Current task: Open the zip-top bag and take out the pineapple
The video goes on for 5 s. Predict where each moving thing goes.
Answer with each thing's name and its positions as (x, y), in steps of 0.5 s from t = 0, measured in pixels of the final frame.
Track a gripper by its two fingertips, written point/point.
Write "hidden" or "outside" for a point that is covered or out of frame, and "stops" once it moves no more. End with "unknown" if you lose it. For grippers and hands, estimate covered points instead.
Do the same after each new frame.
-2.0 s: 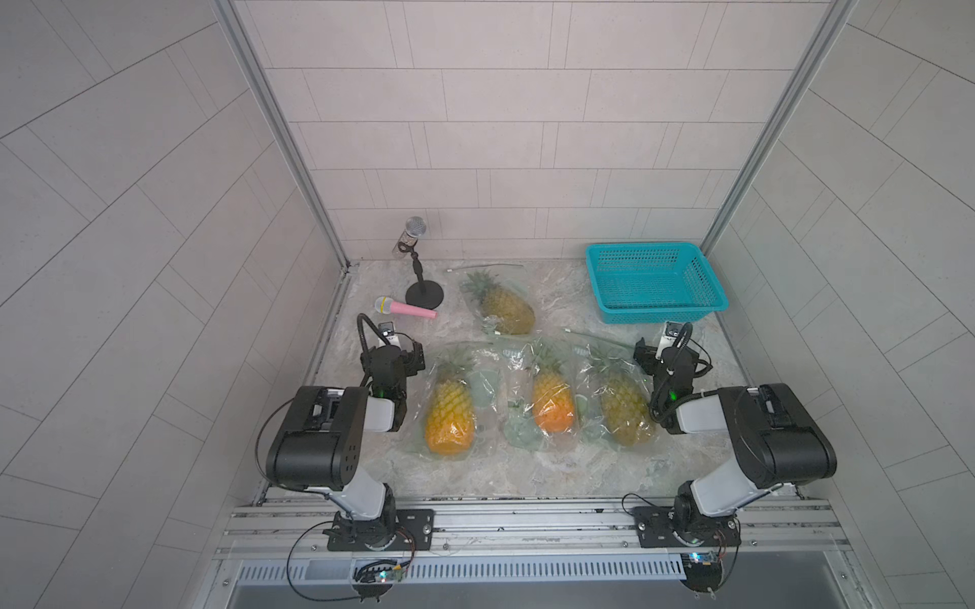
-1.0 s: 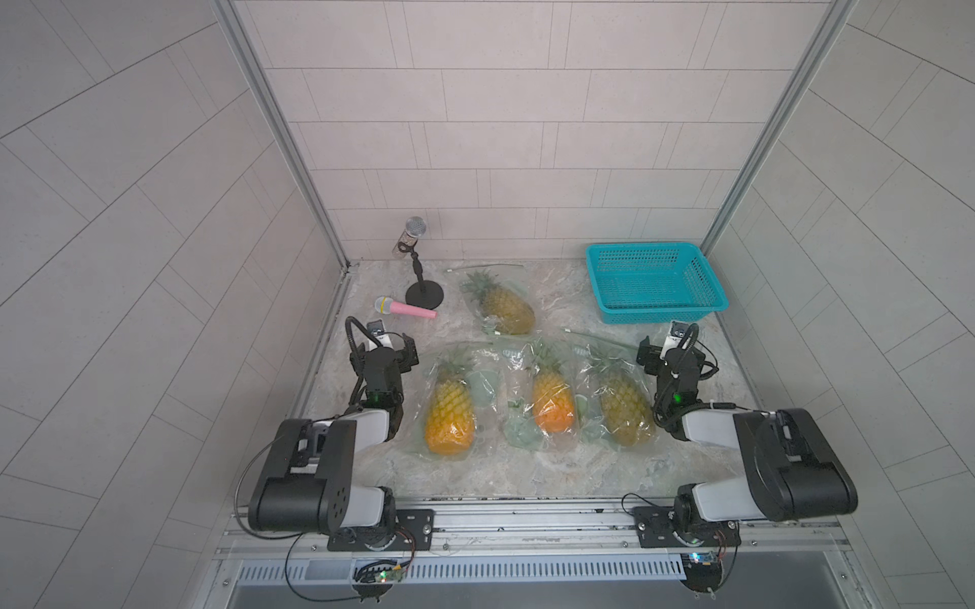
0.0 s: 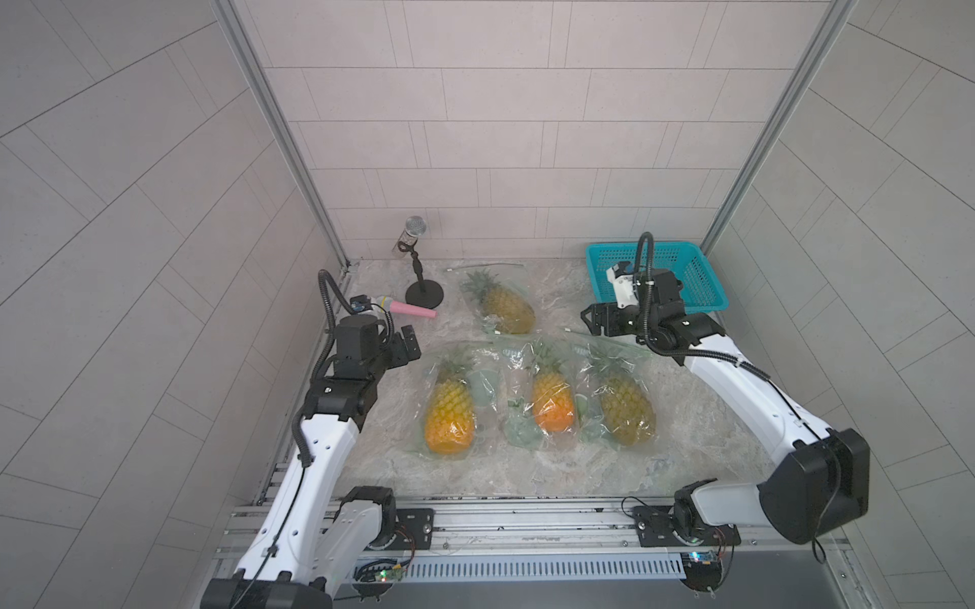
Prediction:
clear zip-top bag with green seal: (544, 393) (544, 393) (544, 393) (546, 393) (547, 393) (544, 392) (542, 391) (542, 391) (542, 390) (537, 385) (529, 375)
left gripper: (395, 329)/(410, 326) (402, 336)/(417, 333) (402, 336)/(417, 333) (416, 338)/(430, 338) (443, 336)/(456, 342) (474, 334)/(484, 342) (487, 335)/(494, 341) (493, 338)/(495, 341) (496, 332)/(497, 335) (503, 317)/(505, 321) (520, 304)/(522, 307)
right gripper: (580, 314)/(593, 308) (548, 335)/(556, 323) (530, 340)/(536, 330) (536, 338)/(540, 332) (540, 336)/(542, 333) (538, 334)/(540, 331) (536, 333)/(537, 330) (535, 333)/(536, 330) (536, 331)/(537, 328) (545, 321)/(551, 318) (559, 312)/(569, 306)

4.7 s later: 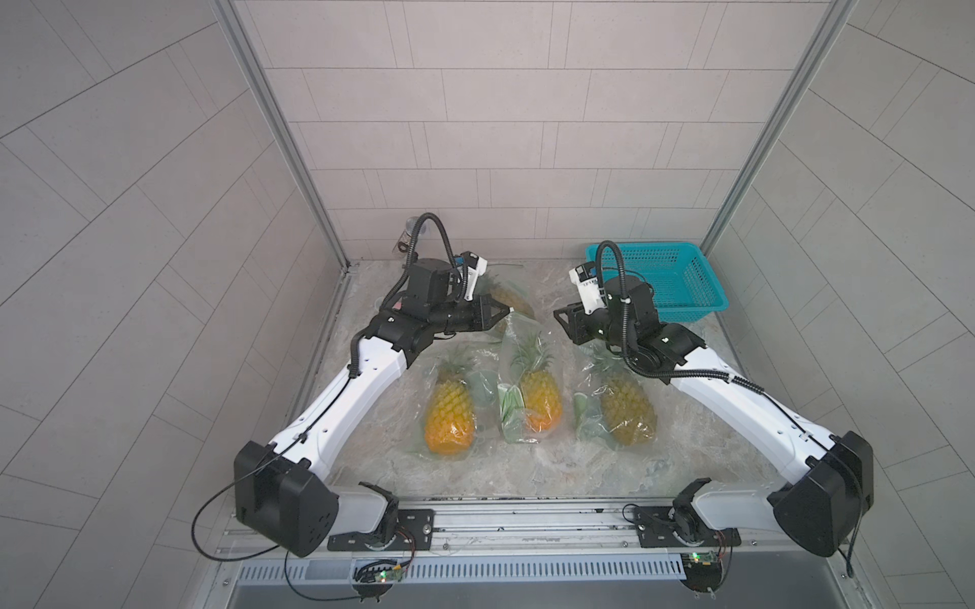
yellow-orange pineapple: (538, 390) (535, 382) (537, 385) (538, 387) (537, 387) (539, 382) (544, 373) stops
left gripper: (509, 308)/(510, 311) (530, 301)/(532, 304) (538, 308)/(538, 312) (542, 313)/(542, 317) (542, 314)/(542, 318) (535, 315)/(535, 318) (523, 317)/(523, 320) (512, 323)/(512, 326) stops
right gripper: (553, 314)/(562, 309) (564, 311)/(576, 303) (561, 316)/(568, 299) (558, 320)/(562, 296) (554, 319)/(556, 301) (555, 317)/(556, 312) (561, 321)/(563, 315) (559, 331)/(563, 318) (537, 335)/(540, 313) (519, 333)/(523, 313) (515, 338)/(516, 320)

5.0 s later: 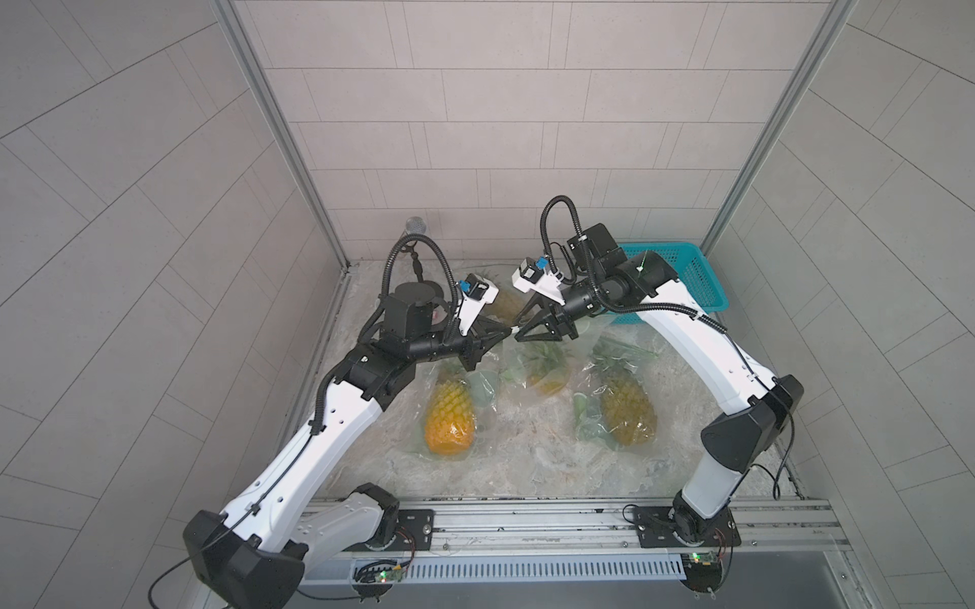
left gripper: (510, 327)/(510, 330) (509, 327)/(509, 330) (504, 325)/(504, 328) (497, 322)/(497, 325) (489, 320)/(489, 323) (484, 319)/(484, 322) (479, 318)/(479, 321) (476, 318)/(476, 321) (476, 317)/(476, 320) (487, 321)/(487, 324) (498, 326)/(498, 329)
right gripper: (515, 338)/(516, 320) (511, 337)/(513, 329) (508, 334)/(508, 330) (516, 329)/(516, 326) (534, 325)/(534, 322) (557, 323)/(557, 320) (573, 323)/(573, 320) (582, 324)/(582, 321) (588, 325)/(588, 322) (587, 329)/(587, 326) (577, 329)/(577, 326)

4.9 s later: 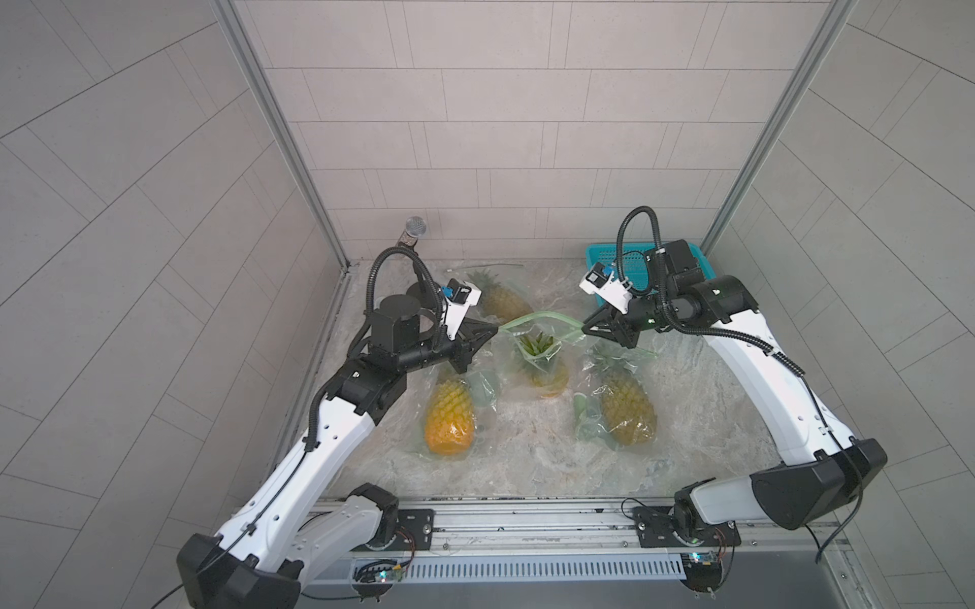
yellow-orange pineapple: (544, 367) (545, 367) (545, 367) (545, 367) (546, 367) (548, 367) (550, 364) (549, 357) (547, 340) (541, 320) (536, 315)
clear zip-top bag with green seal: (538, 358) (538, 359) (538, 360) (538, 361) (539, 362) (539, 362) (539, 359) (539, 352) (537, 334) (533, 313) (529, 306)
left gripper: (498, 326)/(498, 329) (497, 327)/(497, 330) (498, 328)/(498, 331) (499, 330)/(499, 333) (500, 333)/(500, 336) (501, 335)/(501, 338) (492, 330)/(498, 335) (468, 317)/(489, 326) (460, 315)/(480, 321) (469, 315)/(481, 319) (481, 314)/(492, 318)
right gripper: (582, 330)/(582, 327) (556, 325)/(557, 321) (544, 332)/(547, 325) (541, 347)/(548, 337) (539, 350)/(548, 340) (538, 349)/(546, 341) (544, 344)/(549, 338) (556, 336)/(560, 329) (560, 317)/(563, 309) (553, 290)/(555, 284) (547, 280)/(548, 274)

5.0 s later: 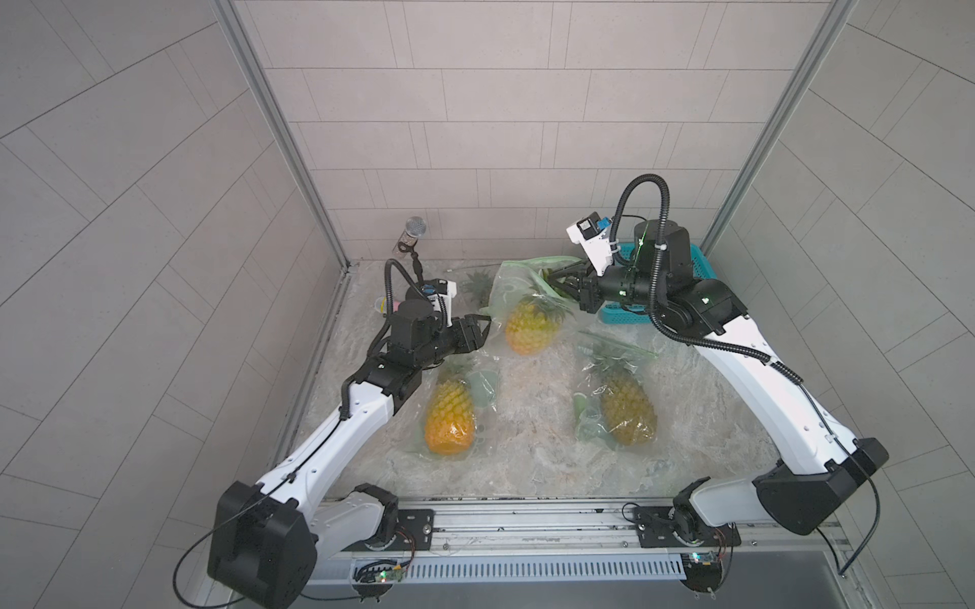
yellow-orange pineapple: (536, 315) (536, 317) (542, 311) (548, 308) (557, 307) (567, 303) (571, 301) (573, 299) (569, 298) (566, 291) (562, 280)
clear zip-top bag with green seal: (529, 306) (529, 308) (530, 308) (529, 308) (526, 310) (522, 312) (518, 313) (516, 314) (515, 314) (512, 312) (508, 307)
left gripper: (481, 314)/(492, 318) (487, 320)/(491, 323) (481, 325)/(484, 329) (474, 328)/(477, 332) (470, 325)/(473, 330) (464, 323)/(467, 328) (453, 320)/(457, 324) stops
right gripper: (547, 280)/(548, 274) (545, 280)/(547, 274) (560, 277)/(561, 271) (571, 275)/(572, 269) (581, 273)/(583, 267) (593, 271)/(595, 265) (598, 271)/(600, 265) (603, 269)/(604, 263) (602, 269)/(604, 263) (594, 259)/(596, 252) (593, 246)/(595, 239)

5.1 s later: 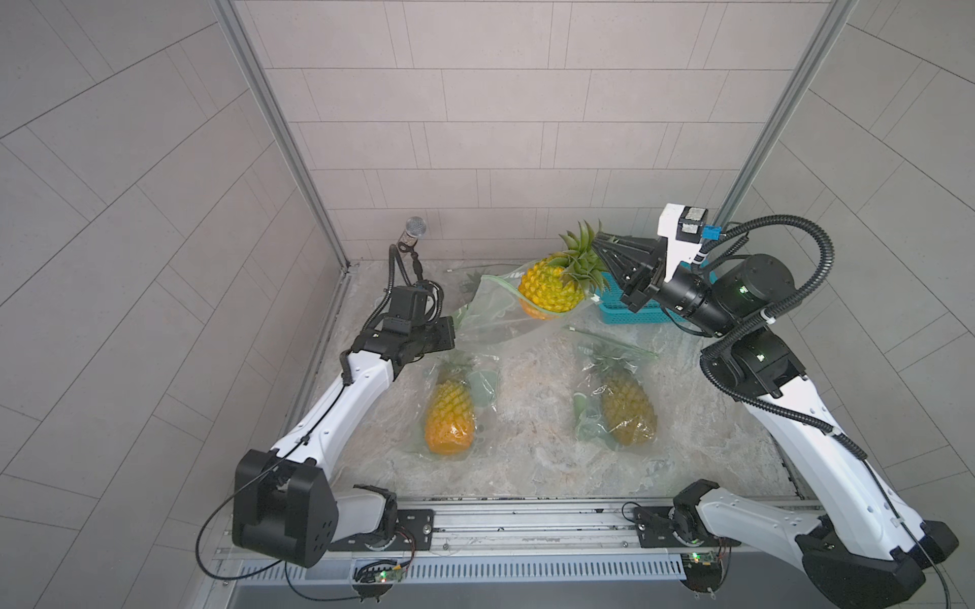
yellow-orange pineapple: (561, 277) (563, 278) (567, 283) (570, 283) (594, 283) (608, 283) (617, 289) (617, 294) (615, 297) (608, 304) (594, 312)
clear zip-top bag with green seal: (507, 306) (509, 307) (509, 308) (509, 308) (513, 321) (507, 323) (457, 320) (408, 327) (392, 336) (389, 354) (399, 370)
left gripper: (452, 317)/(456, 321) (451, 315)/(454, 320) (448, 315)/(451, 320) (446, 314)/(449, 318) (442, 315)/(445, 320) (434, 301)/(437, 306) (388, 300)/(391, 304) (347, 323)/(350, 328) (335, 333)/(344, 340) (343, 303)/(361, 300) (422, 304)/(442, 311)
right gripper: (593, 244)/(596, 236) (599, 248)/(602, 240) (605, 248)/(608, 241) (609, 250)/(612, 242) (628, 248)/(631, 241) (637, 248)/(641, 241) (637, 253)/(642, 245) (636, 257)/(640, 249) (633, 259)/(637, 251) (621, 261)/(625, 254) (605, 265)/(609, 259)

